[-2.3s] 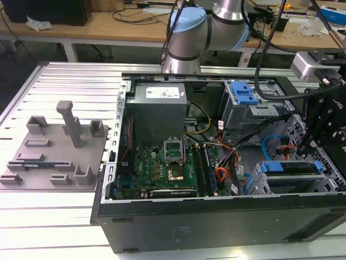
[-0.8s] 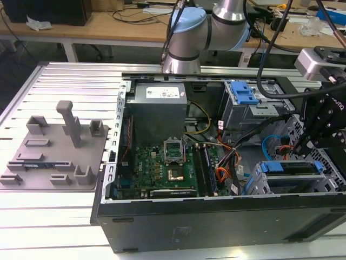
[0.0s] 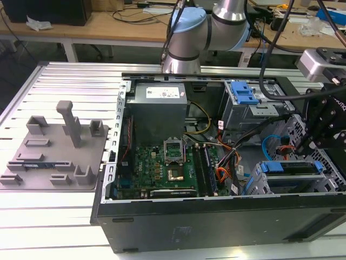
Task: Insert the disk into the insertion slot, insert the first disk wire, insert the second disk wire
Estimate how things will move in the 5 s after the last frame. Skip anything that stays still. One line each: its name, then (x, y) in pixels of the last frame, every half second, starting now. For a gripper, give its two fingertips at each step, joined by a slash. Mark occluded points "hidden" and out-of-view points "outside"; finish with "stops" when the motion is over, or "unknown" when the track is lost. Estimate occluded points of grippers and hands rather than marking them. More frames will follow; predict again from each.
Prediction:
gripper: (303, 149)/(305, 152) (304, 150)/(306, 153) (306, 151)/(307, 154) (306, 152)/(308, 155) (307, 154)/(309, 157) (308, 155)/(309, 158) stops

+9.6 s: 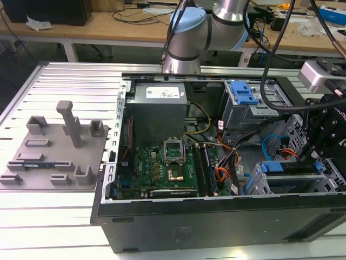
gripper: (305, 159)/(307, 162) (305, 159)/(307, 162) (305, 160)/(307, 163) (304, 161)/(306, 164) (303, 162)/(305, 165) (303, 157)/(309, 166) (308, 145)/(316, 157) (311, 142)/(319, 154) stops

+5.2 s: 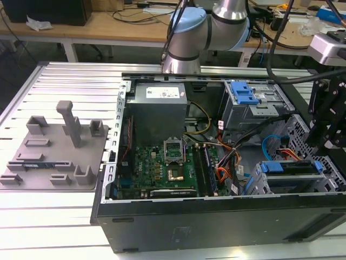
gripper: (312, 143)/(320, 155) (306, 135)/(315, 145) (299, 133)/(307, 142) (285, 135)/(293, 144) (286, 137)/(295, 145) (284, 136)/(292, 144) (283, 136)/(291, 144) (279, 135)/(287, 143) (280, 136)/(289, 143) stops

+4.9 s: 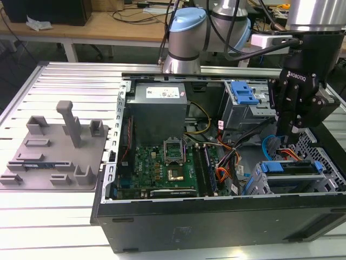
gripper: (281, 136)/(290, 143) (280, 136)/(290, 144) (279, 137)/(288, 144) (280, 137)/(290, 144) (280, 137)/(290, 144) (280, 137)/(289, 144) (281, 138)/(288, 143) (281, 138)/(288, 143) (283, 140)/(286, 142) (283, 140)/(286, 142) (280, 141)/(282, 142)

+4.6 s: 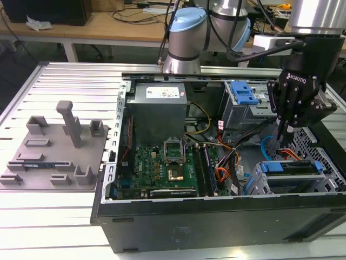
blue SATA data cable: (271, 146) (270, 145) (269, 144) (269, 144) (269, 143) (270, 142) (273, 144) (276, 146) (278, 147) stops
gripper: (283, 140)/(285, 142) (280, 141)/(282, 142) (275, 136)/(277, 138) (273, 133)/(274, 135) (276, 134)/(278, 135) (277, 134)/(278, 136) (285, 134)/(286, 136) (288, 140)/(289, 142) (290, 146)/(292, 148) (291, 149)/(293, 152) (290, 150)/(291, 153)

